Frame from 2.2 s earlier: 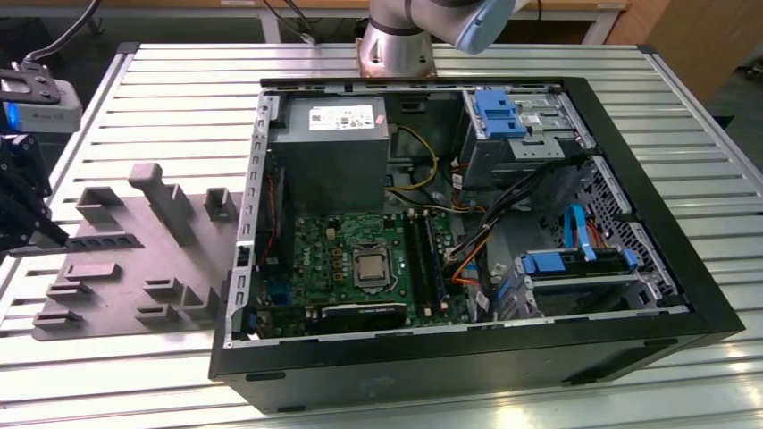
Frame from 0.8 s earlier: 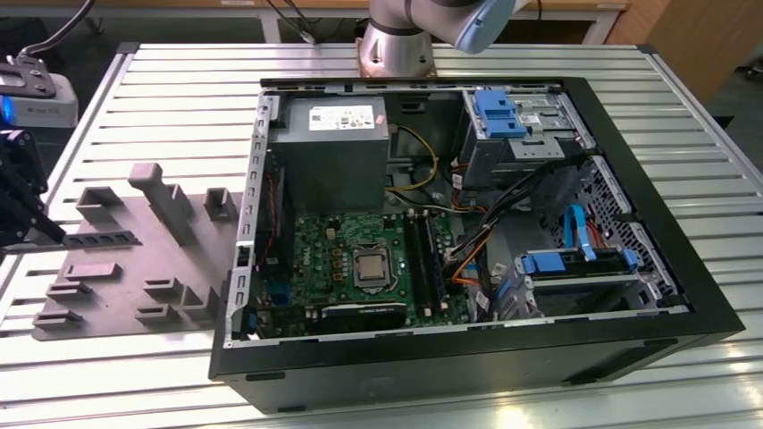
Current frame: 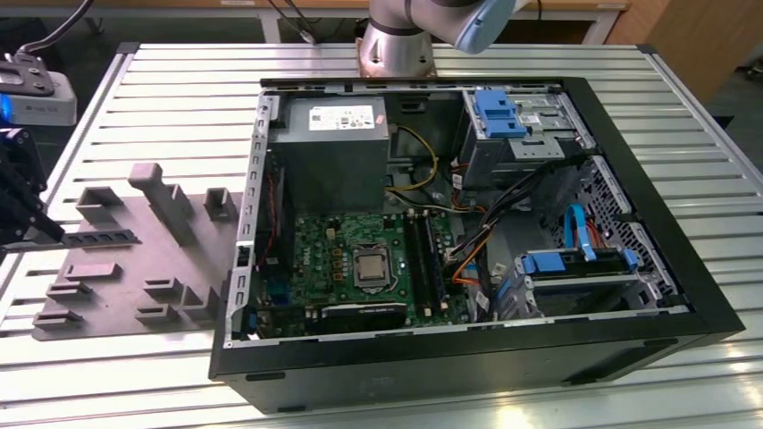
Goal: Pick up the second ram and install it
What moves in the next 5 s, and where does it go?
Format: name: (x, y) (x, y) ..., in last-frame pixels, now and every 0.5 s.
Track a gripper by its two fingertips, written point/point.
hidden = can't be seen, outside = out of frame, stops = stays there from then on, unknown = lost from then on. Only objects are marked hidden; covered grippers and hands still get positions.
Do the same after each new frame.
RAM stick: (69, 241) (68, 240) (67, 239) (66, 238) (64, 237) (63, 236) (62, 234) (60, 233) (58, 231) stops
gripper: (52, 239)/(51, 240) (51, 238)/(51, 239) (51, 236)/(50, 237) (50, 236)/(49, 237) (49, 235)/(48, 236) (48, 233)/(47, 235) (46, 232)/(45, 233) (44, 231)/(44, 232) (43, 229)/(42, 230) (40, 227)/(40, 228) (38, 225)/(37, 226)

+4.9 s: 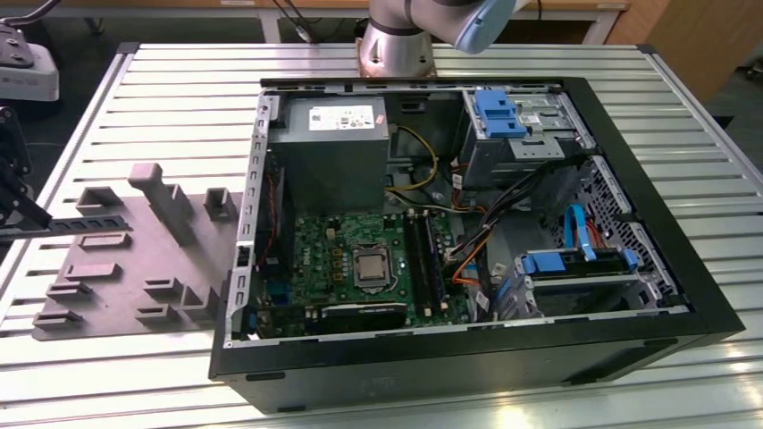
RAM stick: (55, 228) (52, 225) (50, 222) (48, 219) (46, 217) (44, 216) (43, 214) (42, 212) (41, 211) stops
gripper: (38, 225)/(38, 226) (36, 222)/(35, 224) (33, 220)/(32, 221) (30, 217)/(30, 218) (28, 215)/(28, 216) (27, 213)/(26, 214) (25, 211)/(24, 212) (23, 209)/(23, 211) (22, 208)/(21, 209) stops

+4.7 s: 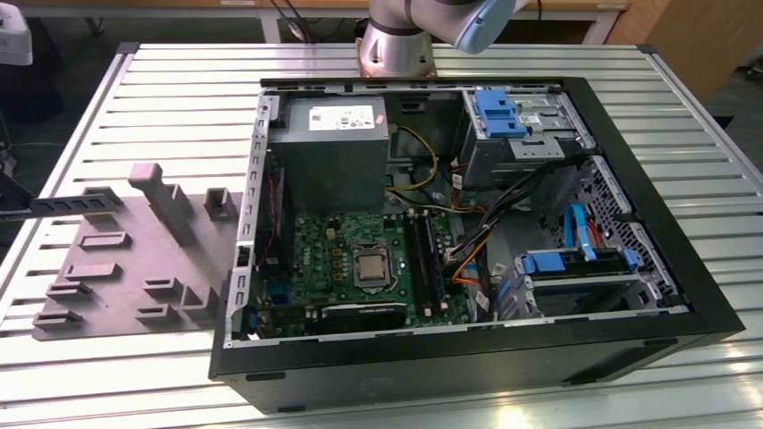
RAM stick: (38, 209) (35, 206) (33, 203) (31, 200) (29, 198) (28, 195) (26, 193) (24, 191) (23, 189) (21, 186) (19, 183)
gripper: (19, 205)/(19, 206) (17, 202)/(16, 204) (14, 200)/(14, 201) (12, 197)/(11, 199) (10, 195)/(9, 196) (8, 193)/(7, 194) (6, 191)/(6, 192) (4, 189)/(3, 190) (2, 186)/(2, 187) (0, 183)/outside outside

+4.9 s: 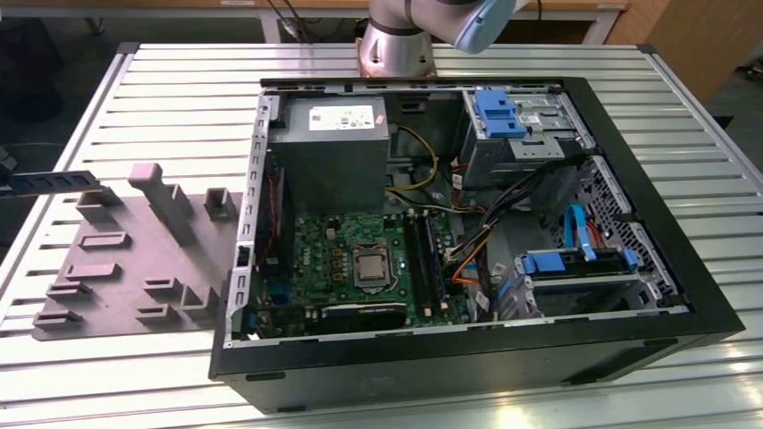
RAM stick: (19, 184) (17, 180) (14, 176) (11, 173) (9, 169) (6, 164) (3, 161) stops

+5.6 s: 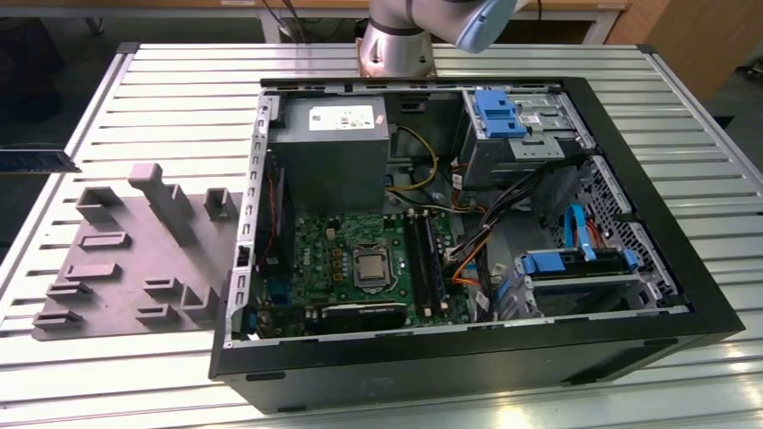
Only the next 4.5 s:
RAM stick: (0, 161) (0, 161) (4, 161) (9, 161) (12, 161) (16, 161) (20, 161) (25, 160) (31, 160) (35, 160)
gripper: outside outside outside outside outside outside outside outside (4, 155)/(3, 156) (10, 155)/(10, 156)

